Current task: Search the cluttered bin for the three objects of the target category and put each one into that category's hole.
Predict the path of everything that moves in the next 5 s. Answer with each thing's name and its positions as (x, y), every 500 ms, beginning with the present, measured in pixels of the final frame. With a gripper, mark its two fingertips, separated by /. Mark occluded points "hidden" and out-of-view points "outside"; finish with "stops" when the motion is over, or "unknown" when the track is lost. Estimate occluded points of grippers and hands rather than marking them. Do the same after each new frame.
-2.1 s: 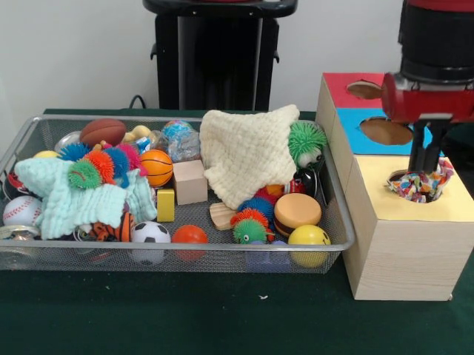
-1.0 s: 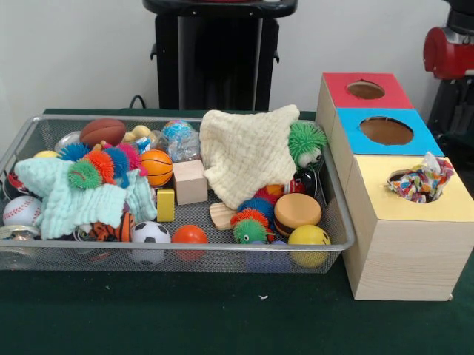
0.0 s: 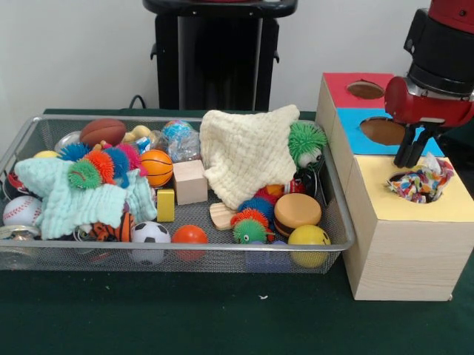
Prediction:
gripper: (404, 166)/(404, 166) (405, 162)/(405, 162) (421, 134)/(421, 134) (436, 141)/(436, 141) (441, 161)/(441, 161) (432, 172)/(432, 172) (424, 179)/(424, 179) (422, 184)/(422, 184) (419, 181)/(419, 181) (407, 162)/(407, 162) (414, 168)/(414, 168)

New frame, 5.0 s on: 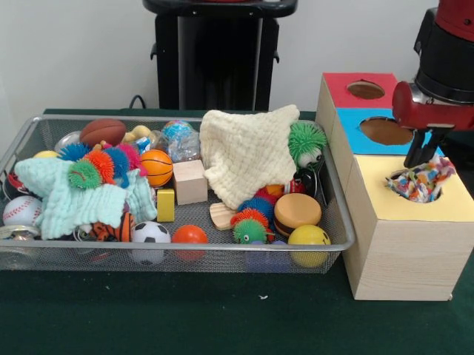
gripper: (414, 168)/(414, 168) (428, 170)/(428, 170) (406, 188)/(406, 188) (389, 206)/(389, 206) (398, 185)/(398, 185) (408, 83)/(408, 83) (335, 56)/(335, 56) (206, 80)/(206, 80) (145, 92)/(145, 92) (118, 107)/(118, 107) (73, 128)/(73, 128)

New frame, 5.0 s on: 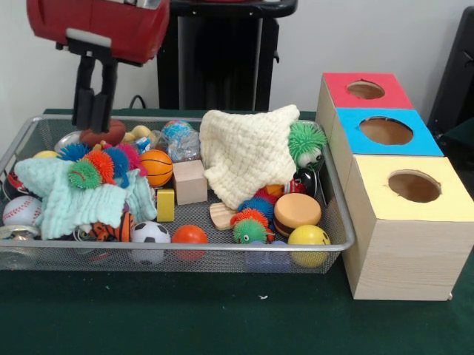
gripper: (75, 127)/(75, 127) (61, 147)/(61, 147) (90, 169)/(90, 169) (140, 184)/(99, 180) (128, 186)/(88, 182) (116, 183)/(77, 177) (106, 185)/(67, 180) (116, 203)/(79, 199) (119, 223)/(85, 221) (111, 224)/(79, 222) (116, 214)/(84, 211)

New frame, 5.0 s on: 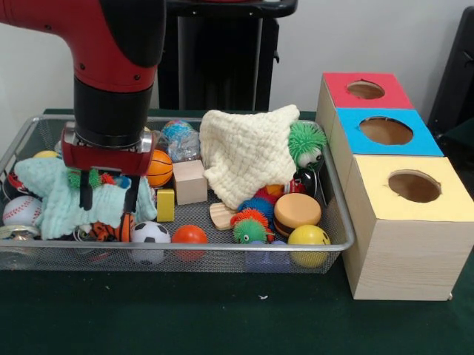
mint green cloth: (83, 197) (83, 197) (83, 197) (83, 197) (83, 198) (89, 198) (102, 196) (156, 191) (213, 178) (251, 171) (258, 177)
multicolored spiky caterpillar toy: (107, 165) (107, 165) (106, 165) (105, 170) (107, 180) (117, 181) (127, 167) (154, 164) (208, 156) (241, 154) (246, 159)
purple spiky toy with eyes: hidden hidden hidden hidden hidden hidden (152, 201) (198, 194) (249, 184) (286, 175) (292, 180)
striped plush tiger: (113, 229) (113, 229) (113, 229) (112, 229) (113, 226) (123, 222) (135, 224) (154, 223) (148, 239) (143, 244) (142, 244)
small soccer ball: (150, 243) (150, 243) (150, 243) (150, 243) (152, 242) (164, 242) (184, 243) stops
red-orange ball: (190, 243) (190, 243) (190, 243) (190, 243) (192, 243) (205, 245) (224, 246) stops
crushed black soda can: (90, 243) (90, 243) (90, 243) (90, 244) (93, 244) (114, 241) (147, 237) (161, 236) (173, 227) (191, 224) (198, 224)
gripper: (118, 211)/(86, 209) (123, 200)/(92, 198) (125, 191)/(95, 189) (116, 196)/(88, 195) (119, 213)/(92, 213) (107, 214)/(106, 214) (138, 186)/(138, 186) (184, 169)/(184, 169) (247, 152)/(247, 152) (282, 143)/(282, 143) (282, 150)/(281, 150)

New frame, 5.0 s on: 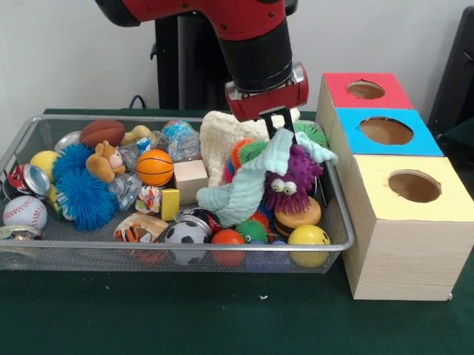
mint green cloth: (258, 177) (241, 196) (236, 202) stops
multicolored spiky caterpillar toy: (246, 159) (212, 181) (202, 188) stops
purple spiky toy with eyes: (292, 180) (270, 205) (265, 213) stops
gripper: (284, 149)/(284, 149) (274, 154)/(247, 160) (253, 159)/(224, 164) (230, 161)/(198, 164) (196, 164)/(163, 165) (164, 176)/(132, 176) (169, 187)/(139, 188) (169, 174)/(141, 176) (168, 160)/(140, 162) (171, 172)/(144, 174) (178, 189)/(151, 192)

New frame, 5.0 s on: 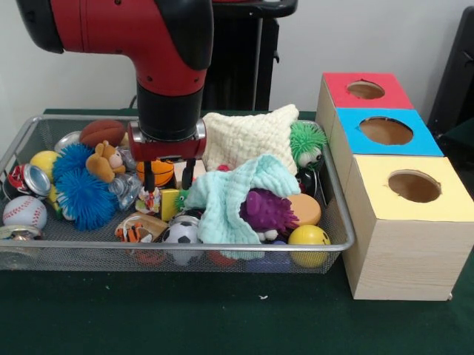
gripper: (178, 189)/(151, 192) (167, 192)/(141, 194) (165, 192)/(139, 195) (160, 196)/(133, 198) (156, 194)/(128, 196) (151, 191)/(123, 193) (150, 191)/(122, 193) (156, 195)/(128, 197) (156, 197)/(129, 200) (155, 197)/(128, 199) (152, 197)/(125, 199)

